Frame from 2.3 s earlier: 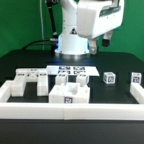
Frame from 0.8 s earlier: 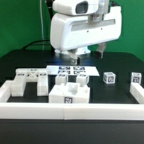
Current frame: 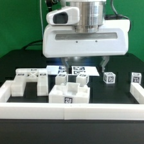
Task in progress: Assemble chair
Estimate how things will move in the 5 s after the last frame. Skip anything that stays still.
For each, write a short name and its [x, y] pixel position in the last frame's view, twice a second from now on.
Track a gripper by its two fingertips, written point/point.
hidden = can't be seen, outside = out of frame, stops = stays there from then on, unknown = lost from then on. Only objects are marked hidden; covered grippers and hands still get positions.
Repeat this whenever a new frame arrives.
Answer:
white chair seat: [70, 94] [70, 94] [70, 94] [70, 94] [70, 94] [70, 95] [70, 95] [92, 96] [98, 97] [108, 99] [119, 100]
gripper: [71, 74]/[97, 73] [74, 77]/[100, 77] [76, 90]/[101, 91] [76, 95]/[100, 95] [83, 95]/[93, 95] [88, 95]/[89, 95] [88, 95]/[89, 95] [107, 96]/[109, 96] [114, 98]/[116, 98] [124, 99]/[125, 99] [135, 100]/[136, 100]

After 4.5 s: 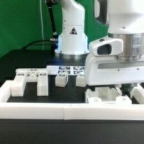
white chair seat: [108, 99] [119, 100] stops
gripper: [124, 99]/[125, 99] [135, 100]/[136, 100] [132, 100]/[137, 100] [115, 94]/[138, 94] [102, 80]/[127, 80] [102, 81]/[127, 80] [80, 75]/[102, 76] [79, 75]/[102, 77] [70, 75]/[92, 77] [67, 75]/[88, 77] [70, 75]/[91, 76]

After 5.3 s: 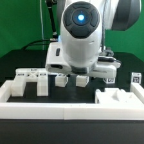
white chair leg: [83, 80] [83, 80] [83, 80] [83, 80] [88, 74] [91, 72] [98, 68] [110, 66] [116, 67] [120, 69] [124, 71]
gripper: [70, 76]/[91, 78] [72, 79]/[92, 81] [73, 80]/[91, 81] [78, 80]/[86, 81] [81, 76]/[91, 77] [86, 71]/[96, 72] [93, 69]/[103, 69] [103, 64]/[115, 64] [110, 63]/[122, 63] [115, 64]/[127, 63] [120, 67]/[132, 66]

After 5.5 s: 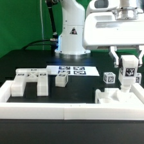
white chair leg: [128, 73] [131, 78] [135, 83] [136, 86] [137, 88] [138, 90] stops
gripper: [122, 67]/[134, 67] [124, 73]/[137, 73] [129, 76]/[142, 76] [130, 79]/[142, 79] [131, 82]/[143, 81] [133, 83]/outside [126, 84]/outside [124, 81]/outside [123, 79]/outside [124, 80]/outside [127, 80]/outside

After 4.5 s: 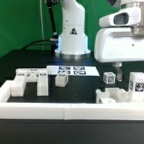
white chair seat: [120, 100] [120, 100] [120, 100] [120, 100] [122, 99] stops
gripper: [124, 80]/outside [127, 80]/outside [131, 80]/[143, 80] [130, 80]/[143, 80] [133, 79]/outside [135, 79]/outside [127, 80]/outside [127, 81]/outside [127, 83]/outside [132, 82]/outside [134, 82]/outside

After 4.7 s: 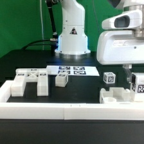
gripper: [134, 82]/outside [134, 82]/outside [135, 82]/outside [137, 81]/outside [133, 80]/outside [129, 80]/outside [127, 81]/outside [128, 82]/outside [135, 82]/outside [135, 81]/outside [137, 81]/outside

